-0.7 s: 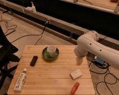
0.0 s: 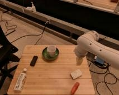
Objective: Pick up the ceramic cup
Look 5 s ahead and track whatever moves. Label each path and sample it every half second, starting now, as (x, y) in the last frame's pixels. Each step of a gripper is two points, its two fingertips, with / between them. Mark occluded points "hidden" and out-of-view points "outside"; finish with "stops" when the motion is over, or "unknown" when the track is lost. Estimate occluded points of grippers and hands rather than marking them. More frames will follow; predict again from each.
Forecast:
robot's right gripper: (78, 65)/(75, 52) (78, 65)/(75, 52) (78, 65)/(75, 52) (78, 65)/(75, 52) (73, 64)/(69, 52) (60, 61)/(55, 50) (59, 60)/(55, 49) (54, 59)/(52, 47) (51, 60)/(48, 50) (51, 58)/(48, 48) (52, 56)/(50, 46)

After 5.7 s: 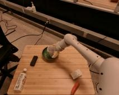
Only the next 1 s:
robot's right gripper: (53, 58)/(52, 48) (53, 57)/(52, 51) (51, 53)/(51, 53)

